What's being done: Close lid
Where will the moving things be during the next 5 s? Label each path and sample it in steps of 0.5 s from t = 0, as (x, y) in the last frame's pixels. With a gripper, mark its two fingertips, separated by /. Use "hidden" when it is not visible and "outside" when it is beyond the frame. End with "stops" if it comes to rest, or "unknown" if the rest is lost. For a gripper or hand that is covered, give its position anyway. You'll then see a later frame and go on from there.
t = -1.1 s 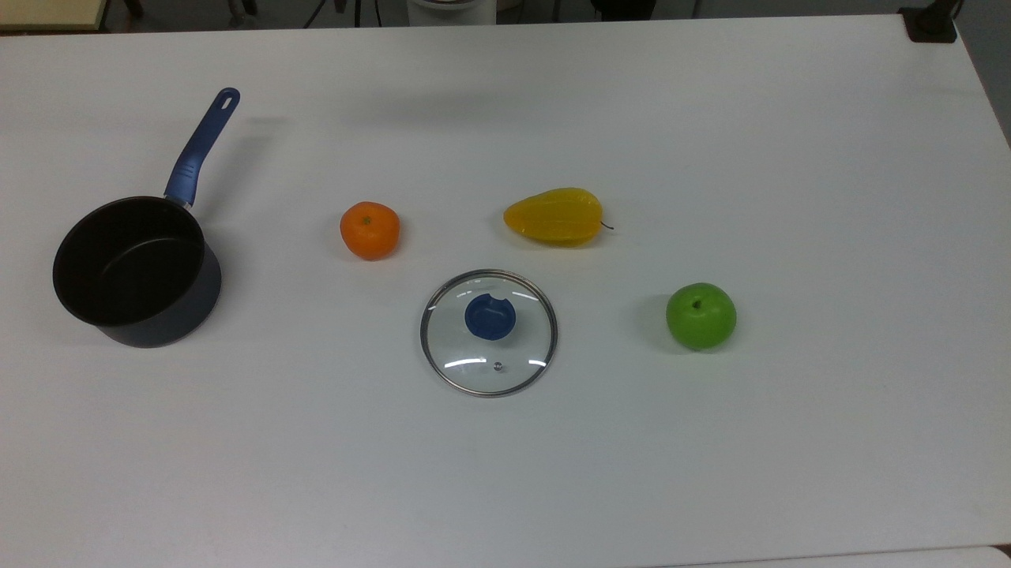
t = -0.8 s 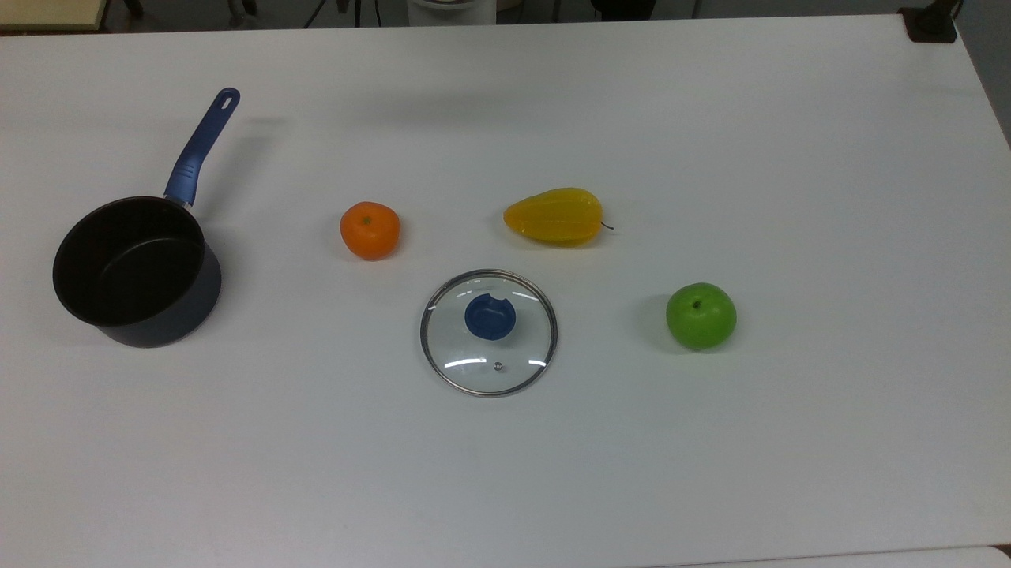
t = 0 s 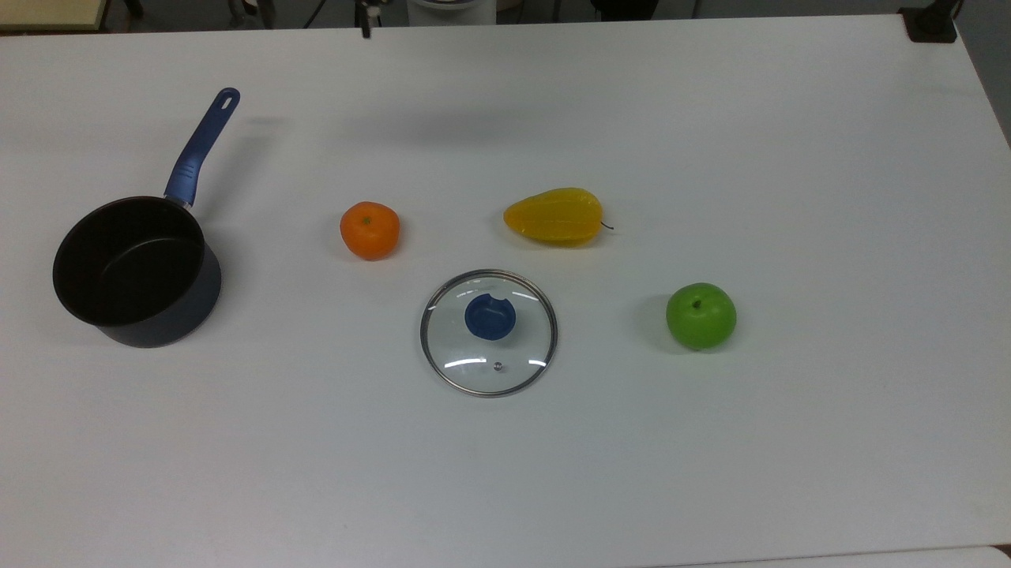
glass lid with blue knob: (490, 331) (490, 331) (490, 331) (490, 331) (490, 331) (490, 331) (490, 331) (488, 331) (475, 328) (391, 305) (245, 270)
gripper: (276, 26)/(365, 35) (377, 112)/(462, 108) (429, 202)/(507, 196) (435, 286)/(509, 288) (445, 303)/(516, 307) (454, 308)/(525, 317) (460, 316)/(518, 323) (461, 318)/(515, 324) (459, 317)/(508, 323) (369, 288)/(421, 301) (211, 244)/(266, 262)

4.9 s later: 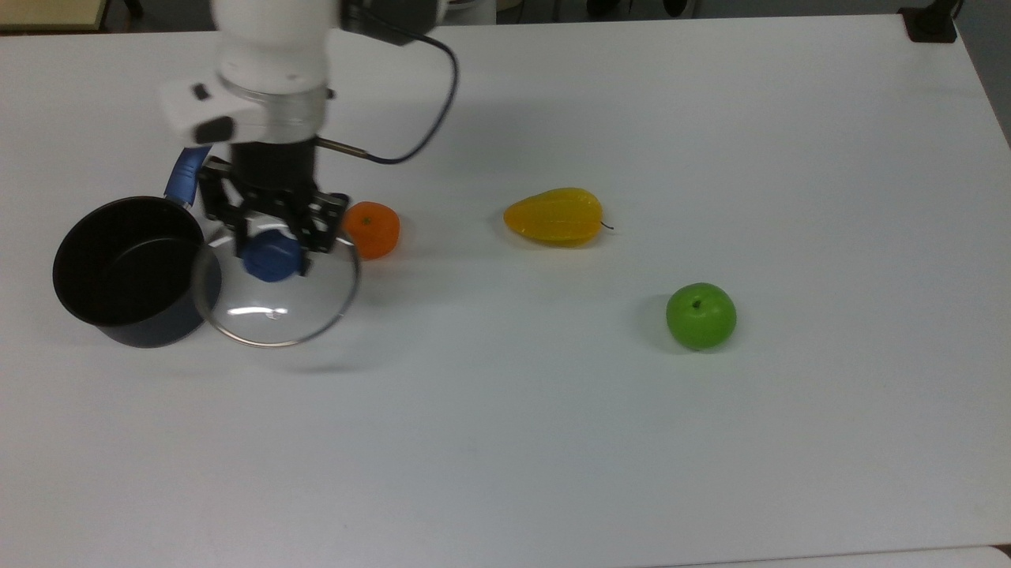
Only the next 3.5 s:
glass lid with blue knob: (276, 278) (150, 244) (134, 244) (132, 261) stops
gripper: (244, 253)/(300, 270) (100, 208)/(150, 228) (100, 221)/(147, 238) (98, 238)/(144, 256) (87, 233)/(134, 251) (89, 232)/(135, 250) (69, 217)/(138, 243) (197, 153)/(283, 168)

